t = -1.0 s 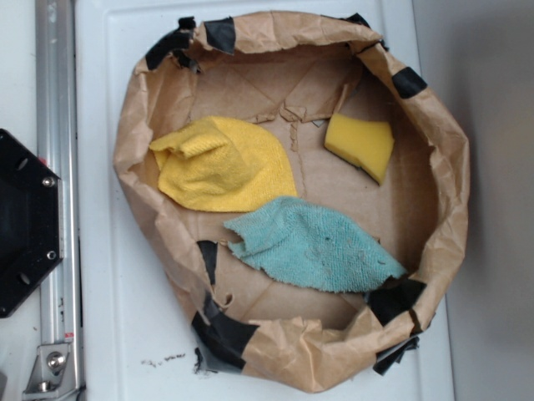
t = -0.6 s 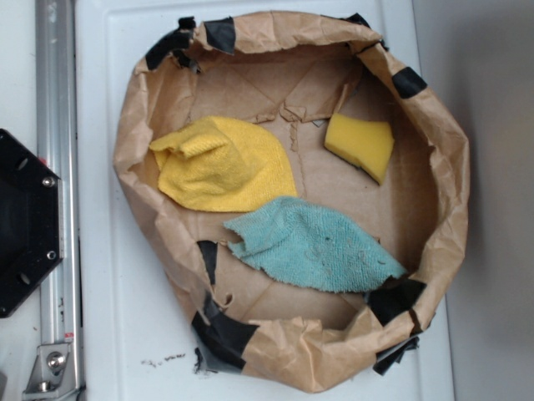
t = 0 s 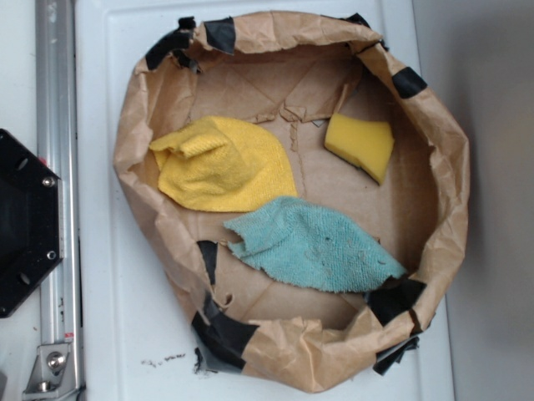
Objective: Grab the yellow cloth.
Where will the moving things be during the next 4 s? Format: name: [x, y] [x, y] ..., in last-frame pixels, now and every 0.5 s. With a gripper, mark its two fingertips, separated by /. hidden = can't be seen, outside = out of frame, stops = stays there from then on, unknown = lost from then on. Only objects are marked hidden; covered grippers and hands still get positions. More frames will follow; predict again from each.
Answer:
yellow cloth: [224, 165] [224, 165] [224, 165] [224, 165] [224, 165] [221, 162] [218, 164] [210, 168] [235, 154]
yellow sponge: [360, 146] [360, 146] hidden hidden [390, 220] stops
teal cloth: [311, 247] [311, 247] [311, 247] [310, 247] [304, 245] [300, 241] stops
robot's right gripper: outside [98, 121]/[124, 241] [316, 103]/[311, 193] [298, 134]/[262, 192] [241, 128]/[211, 197] [226, 118]/[202, 191] [231, 133]/[214, 192] [201, 134]/[201, 167] [232, 125]/[238, 153]

